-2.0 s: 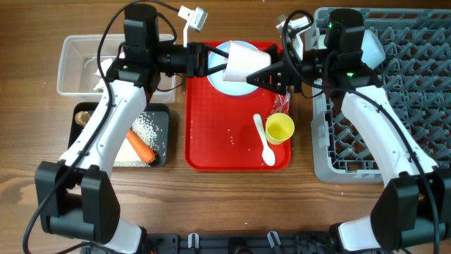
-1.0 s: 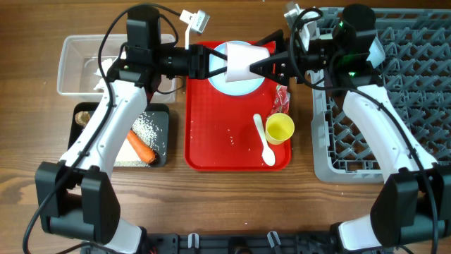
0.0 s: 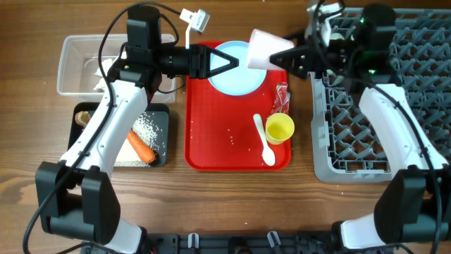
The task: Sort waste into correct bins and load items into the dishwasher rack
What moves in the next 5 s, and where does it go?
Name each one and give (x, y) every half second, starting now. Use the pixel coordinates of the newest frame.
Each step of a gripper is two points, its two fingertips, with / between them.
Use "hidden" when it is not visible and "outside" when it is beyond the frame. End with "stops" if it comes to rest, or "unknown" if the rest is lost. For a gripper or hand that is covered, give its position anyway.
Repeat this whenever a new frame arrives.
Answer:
pale pink cup: (270, 52) (300, 66) (330, 80) (347, 90) (344, 94) (342, 97) hidden hidden hidden hidden hidden
pale green bowl: (333, 53) (333, 53) (333, 53) (333, 53) (333, 53) (335, 51) (342, 44) (349, 36) (352, 33) (349, 36) (340, 44)
light blue bowl: hidden hidden hidden (369, 49) (369, 49) (370, 48) (377, 46) (385, 44) (388, 43) (384, 44) (375, 47)
robot's left gripper: (236, 62)/(238, 63) (191, 80)/(216, 69) (185, 78)/(212, 67) stops
robot's right gripper: (270, 60)/(268, 47) (337, 46)/(348, 52) (366, 83)/(388, 93) (342, 86)/(364, 93) (333, 81)/(362, 90) (360, 96)/(370, 100) (345, 89)/(359, 94) (330, 83)/(348, 88) (271, 97)/(289, 96) (286, 111)/(306, 111) (294, 116)/(316, 115)

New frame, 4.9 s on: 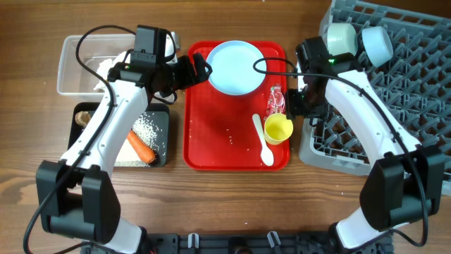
yellow cup: (278, 128) (278, 128) (278, 128) (275, 126) (252, 85) (245, 73) (245, 66) (247, 60) (249, 55) (289, 62) (336, 97)
robot's left gripper: (183, 81)/(211, 70) (187, 82)/(214, 72) (254, 114)/(273, 118) (262, 120)/(263, 120) (237, 75)/(237, 75) (234, 71)/(234, 71) (236, 62)/(236, 62) (235, 61)/(236, 61) (240, 63)/(241, 63) (222, 80)/(232, 75) (207, 86)/(235, 79)
robot's right gripper: (291, 115)/(312, 114) (288, 96)/(313, 96) (356, 55)/(386, 64) (355, 55)/(385, 65) (316, 50)/(338, 51) (255, 74)/(257, 58) (248, 77)/(250, 67) (250, 73)/(253, 64) (252, 64)/(255, 56) (278, 54)/(287, 53) (334, 98)/(357, 104)

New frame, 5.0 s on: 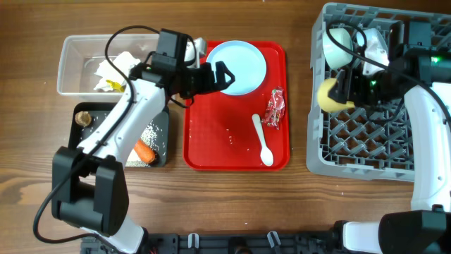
yellow cup: (335, 95) (349, 114) (346, 124) (337, 127) (334, 127) (334, 127) (334, 127) (334, 127) (334, 127) (334, 127) hidden
red candy wrapper: (274, 108) (274, 108) (274, 109) (274, 110) (274, 109) (278, 104) (262, 95) (196, 60) (155, 64) (151, 78) (151, 76)
robot's left gripper: (206, 85)/(234, 79) (206, 85)/(236, 81) (206, 85)/(236, 81) (206, 85)/(236, 81) (236, 90)/(266, 97) (265, 111)/(279, 118) (271, 115)/(271, 115) (230, 71)/(231, 71) (127, 62)/(157, 53) (142, 66)/(173, 58) (142, 70)/(173, 62)
robot's right gripper: (331, 95)/(353, 100) (352, 109)/(377, 116) (336, 119)/(358, 125) (333, 118)/(359, 126) (331, 74)/(362, 82) (330, 74)/(362, 82) (330, 74)/(362, 82) (330, 74)/(362, 82) (330, 74)/(362, 82) (267, 106)/(292, 103) (252, 144)/(272, 140)

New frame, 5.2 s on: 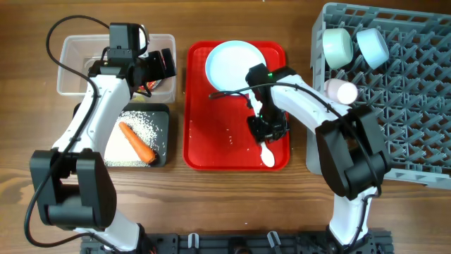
white plastic spoon: (263, 143) (310, 143) (358, 143) (386, 148) (384, 161) (383, 167) stops
light blue plate: (236, 68) (236, 68) (236, 68) (236, 68) (236, 68) (236, 68) (236, 68) (236, 69) (267, 45) hidden (417, 147)
robot's left gripper: (142, 70)/(173, 63) (142, 72)/(173, 64) (142, 74)/(173, 67) (142, 77)/(173, 70) (142, 77)/(173, 70) (142, 79)/(173, 71) (142, 81)/(173, 72) stops
robot's right gripper: (258, 144)/(268, 142) (263, 145)/(264, 145) (398, 94)/(398, 95) (390, 149)/(390, 149) (394, 109)/(403, 146) (253, 67)/(282, 76) (253, 71)/(272, 79) (261, 82)/(262, 83) (301, 47)/(301, 47) (414, 53)/(419, 53) (372, 60)/(404, 60)

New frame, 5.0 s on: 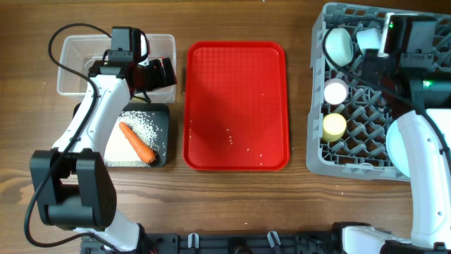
light blue plate: (417, 147) (419, 147) (426, 131) (439, 90) (435, 70) (412, 75) (393, 84) (372, 107) (383, 105) stops
robot's right gripper: (372, 60)/(404, 60) (449, 147)/outside (416, 176)/(420, 186) (435, 167)/(436, 168) outside outside (438, 75)/(438, 75) (404, 72)/(445, 71) (414, 30)/outside (334, 71)/(369, 74) (315, 120)/(353, 113)

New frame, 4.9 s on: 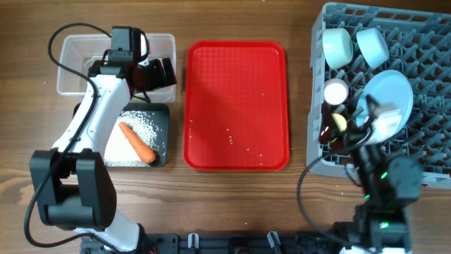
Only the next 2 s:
robot's left gripper: (142, 83)/(173, 75) (142, 83)/(173, 75) (137, 69)/(170, 61) (113, 132)/(148, 130) (114, 136)/(148, 133)
robot's right gripper: (325, 101)/(367, 95) (311, 134)/(348, 127) stops

